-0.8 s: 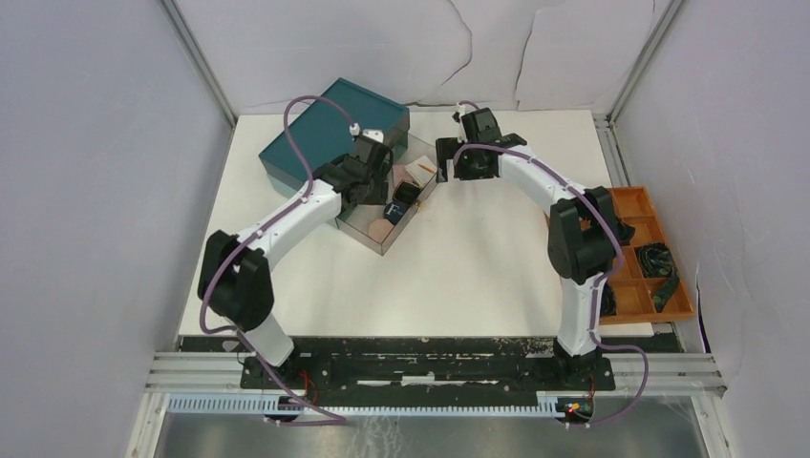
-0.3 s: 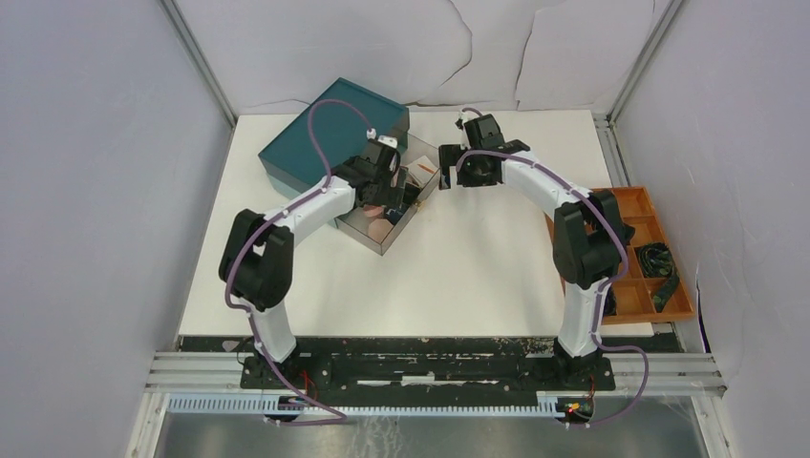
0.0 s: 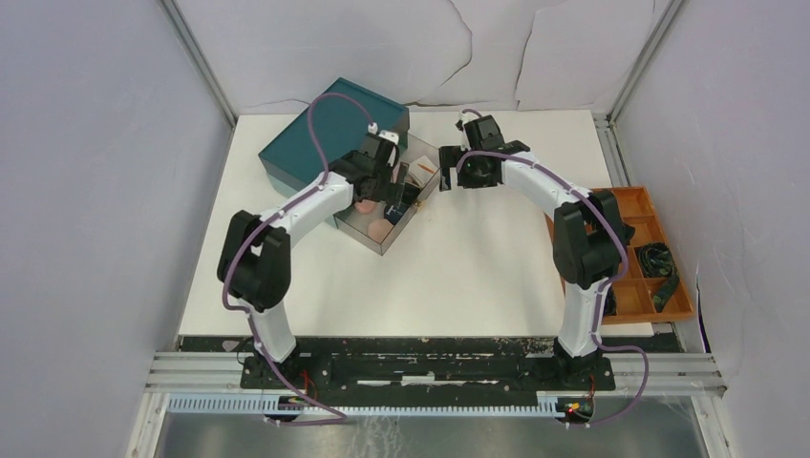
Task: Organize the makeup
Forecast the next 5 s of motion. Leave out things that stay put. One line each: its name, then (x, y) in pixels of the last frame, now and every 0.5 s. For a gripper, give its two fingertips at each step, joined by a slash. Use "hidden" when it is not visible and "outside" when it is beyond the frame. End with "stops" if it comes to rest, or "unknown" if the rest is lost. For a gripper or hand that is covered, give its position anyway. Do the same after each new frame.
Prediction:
clear makeup drawer: (391, 194) (391, 194) (391, 194) (384, 189) (364, 177) (352, 169) stops
robot's left gripper: (361, 188)/(393, 196) (374, 130)/(376, 130) (327, 138)/(327, 138) (329, 145)/(329, 145) (330, 146)/(330, 146) (330, 146)/(330, 146) (307, 124)/(340, 123) (296, 190)/(331, 191) (293, 224)/(326, 226) (291, 219)/(324, 220) (290, 214)/(323, 217)
robot's right gripper: (442, 188)/(472, 186) (452, 189)/(466, 188) (444, 197)/(444, 197) (423, 199)/(423, 199) (390, 178)/(390, 178) (378, 171)/(378, 171) (412, 145)/(442, 144) (474, 210)/(507, 198) (522, 240)/(558, 233) (531, 233)/(568, 230) (535, 221)/(570, 223)

